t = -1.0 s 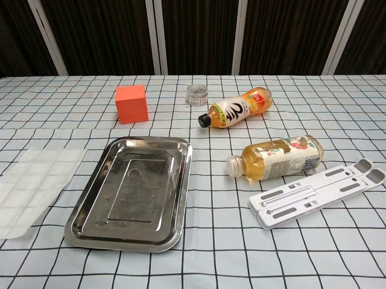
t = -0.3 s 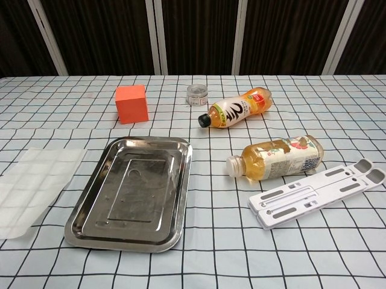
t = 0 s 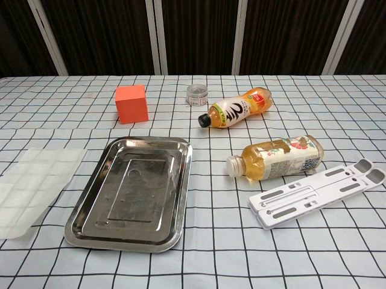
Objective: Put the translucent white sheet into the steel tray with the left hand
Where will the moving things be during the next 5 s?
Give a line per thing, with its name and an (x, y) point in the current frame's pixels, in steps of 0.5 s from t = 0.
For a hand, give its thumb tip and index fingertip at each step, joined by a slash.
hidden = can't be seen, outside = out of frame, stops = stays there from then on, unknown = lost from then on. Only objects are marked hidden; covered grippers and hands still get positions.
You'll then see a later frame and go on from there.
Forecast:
translucent white sheet: (31, 188) (31, 188) (31, 188) (31, 188) (31, 188) (36, 184) (41, 180) (49, 145) (86, 108) (128, 138) (128, 166)
left robot hand: outside outside outside outside outside outside outside outside (42, 56)/(39, 51) (94, 96)/(91, 91) (83, 169)/(80, 164)

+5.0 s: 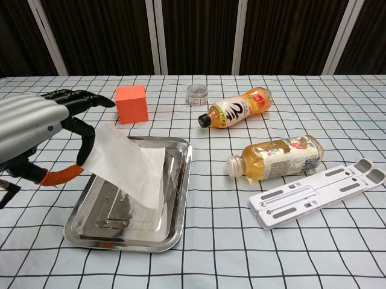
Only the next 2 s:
translucent white sheet: (128, 166) (128, 182) (138, 190) stops
left robot hand: (83, 169)/(80, 164) (70, 187)/(72, 182) (57, 215)/(106, 137) (45, 213)/(98, 139) outside

